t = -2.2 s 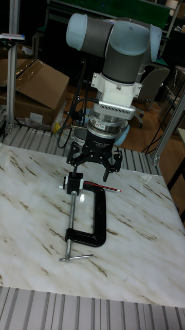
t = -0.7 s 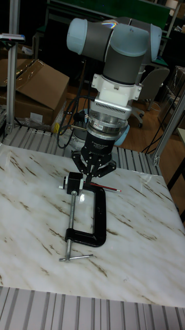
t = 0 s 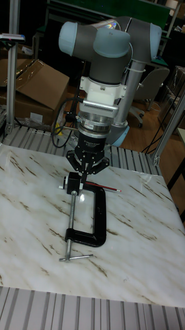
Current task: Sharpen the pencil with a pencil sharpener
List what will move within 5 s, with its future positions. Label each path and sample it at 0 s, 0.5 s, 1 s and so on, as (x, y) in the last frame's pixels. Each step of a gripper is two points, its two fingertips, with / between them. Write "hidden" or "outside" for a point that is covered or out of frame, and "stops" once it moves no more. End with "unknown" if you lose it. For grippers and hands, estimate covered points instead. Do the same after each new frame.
black two-finger gripper: (82, 183)/(85, 183) (80, 180)/(82, 180) (76, 177)/(78, 177) (71, 173)/(73, 174) (67, 170)/(70, 170) (61, 164)/(63, 164) (60, 165)/(62, 165) (58, 167)/(60, 167) (57, 170)/(62, 166) (53, 175)/(59, 168) (49, 177)/(55, 169)

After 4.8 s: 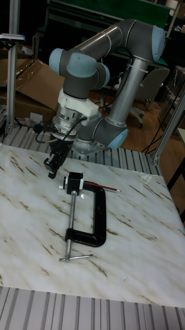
black two-finger gripper: (51, 178)/(57, 169) (46, 176)/(53, 168) (48, 179)/(54, 171) (52, 184)/(58, 175) (52, 185)/(58, 175) (53, 186)/(59, 176) (54, 188)/(60, 177) (55, 189)/(60, 178) (55, 190)/(60, 179) stops

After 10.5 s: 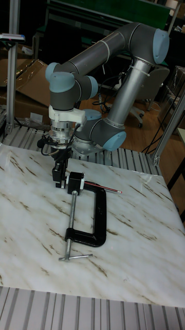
black two-finger gripper: (58, 187)/(61, 178) (58, 187)/(61, 179) (59, 187)/(62, 179) (60, 187)/(61, 182) (60, 186)/(61, 183) (60, 184)/(61, 182) (61, 183)/(62, 180) (61, 182)/(62, 179) stops

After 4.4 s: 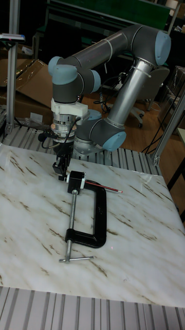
black two-finger gripper: (61, 180)/(62, 177) (61, 181)/(62, 178) (61, 180)/(62, 177) (61, 178)/(62, 176) (61, 177)/(62, 174) (62, 175)/(62, 173) (62, 173)/(63, 171) stops

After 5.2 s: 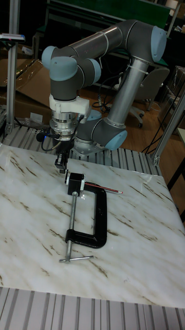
black and white pencil sharpener: (75, 184) (75, 184) (75, 184) (75, 185) (75, 185) (75, 185) (75, 186) (75, 187) (75, 189) stops
red and black pencil: (103, 188) (103, 188) (103, 188) (103, 188) (103, 188) (103, 188) (103, 189) (103, 191) (103, 192) stops
black C-clamp: (87, 220) (87, 221) (88, 221) (88, 221) (88, 222) (88, 222) (88, 223) (88, 225) (88, 227) stops
marble-patterned mat: (87, 228) (87, 229) (87, 229) (87, 230) (87, 230) (87, 230) (88, 231) stops
black two-finger gripper: (62, 173)/(63, 171) (62, 174)/(63, 171) (62, 175)/(63, 172) (62, 176)/(63, 173) (62, 176)/(63, 174) (62, 177)/(63, 174) (62, 178)/(63, 175) (62, 179)/(62, 176) (61, 180)/(62, 177) (61, 179)/(62, 176) (61, 177)/(62, 175)

